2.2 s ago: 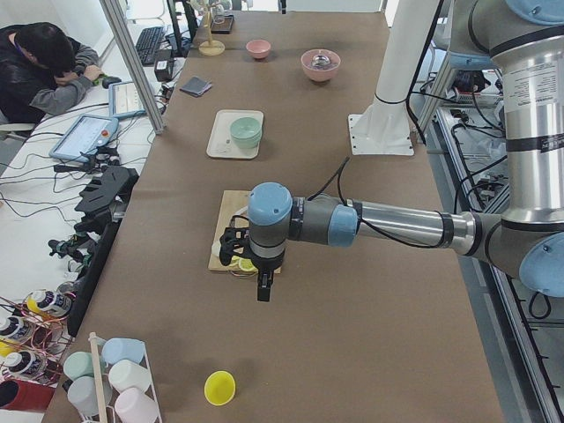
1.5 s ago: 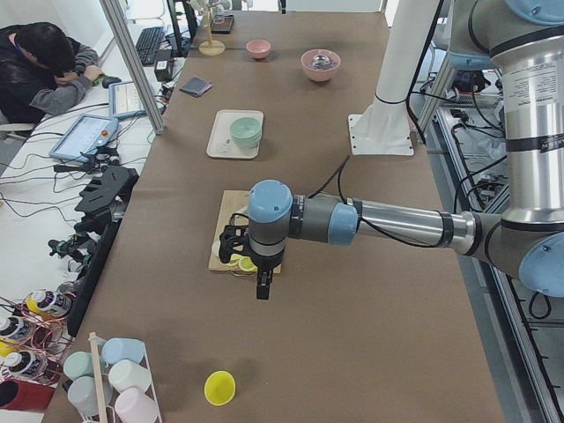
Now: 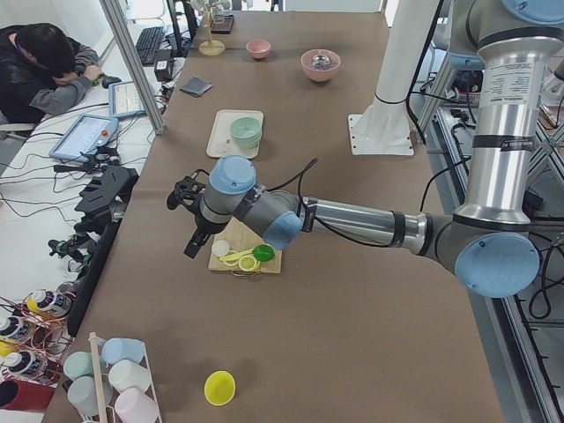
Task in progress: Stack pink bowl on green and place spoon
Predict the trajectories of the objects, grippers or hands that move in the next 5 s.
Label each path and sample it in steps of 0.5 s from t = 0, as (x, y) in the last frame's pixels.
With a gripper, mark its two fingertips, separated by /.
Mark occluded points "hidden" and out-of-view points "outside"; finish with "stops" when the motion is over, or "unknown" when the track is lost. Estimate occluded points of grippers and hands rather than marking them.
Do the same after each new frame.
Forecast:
small pink bowl: (258, 49) (258, 49) (259, 49) (261, 49) (261, 50) (251, 59) (241, 68) (235, 80) (236, 95) (238, 110) (239, 121)
robot's left gripper: (192, 253)/(210, 228) (190, 241)/(209, 218) (191, 240)/(209, 218) (192, 242)/(211, 219) (194, 244)/(212, 221) stops
robot's right gripper: (271, 3)/outside (259, 15)/(256, 6) (258, 34)/(256, 27) (261, 37)/(260, 33) (258, 36)/(258, 35) (242, 35)/(241, 34) (230, 45)/(230, 45) (232, 68)/(232, 68) (241, 88)/(241, 88) (240, 102)/(240, 102) (241, 107)/(241, 107)

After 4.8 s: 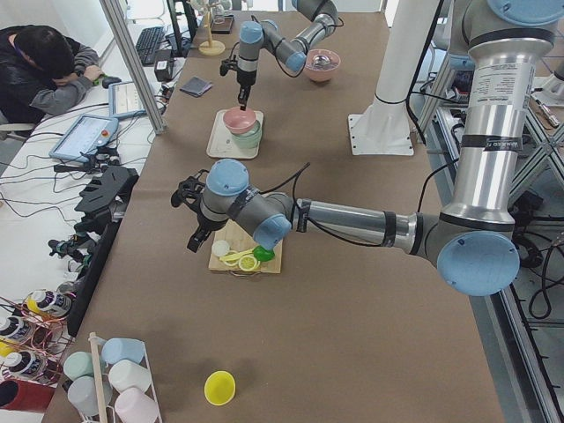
robot's left gripper: (196, 247)/(214, 224) (196, 247)/(214, 224) (197, 247)/(215, 224) (197, 247)/(215, 224) (197, 247)/(215, 224) (201, 238)/(215, 214) (219, 220)/(224, 196) (242, 209)/(238, 188) (247, 218)/(242, 199) (248, 217)/(244, 202) (248, 211)/(247, 207)
robot's right gripper: (240, 106)/(240, 105) (243, 110)/(243, 109) (244, 111)/(244, 111) (245, 112)/(245, 111) (240, 114)/(242, 108) (231, 100)/(233, 89) (227, 65)/(227, 55) (234, 32)/(231, 23) (242, 19)/(238, 11) stops

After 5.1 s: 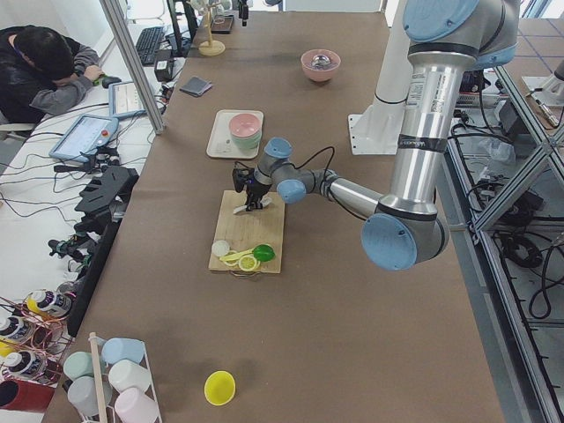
white spoon: (254, 204) (248, 179) (242, 154) (238, 133) (236, 127) (236, 124) (239, 128) (241, 130) hidden hidden hidden
robot's left gripper: (248, 211)/(247, 206) (247, 200)/(246, 198) (240, 167)/(239, 166) (229, 134)/(229, 132) (222, 127)/(221, 126) (233, 127)/(233, 125) (235, 126)/(234, 124) (236, 131)/(233, 117) (234, 138)/(235, 121) (223, 176)/(232, 158) (219, 230)/(236, 211)
robot's right gripper: (243, 19)/(239, 11) (244, 19)/(241, 11) (252, 18)/(249, 10) (265, 15)/(262, 5) (270, 9)/(270, 0) stops

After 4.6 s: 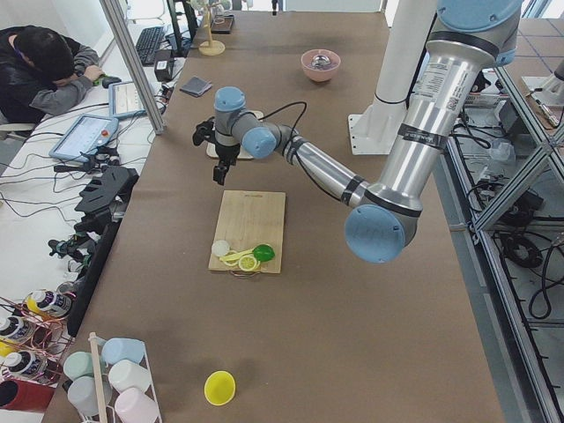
robot's left gripper: (222, 183)/(232, 165) (220, 237)/(237, 217) (240, 297)/(257, 271) (258, 321)/(273, 291) (259, 319)/(269, 287) (257, 316)/(267, 284) (255, 311)/(267, 280) stops

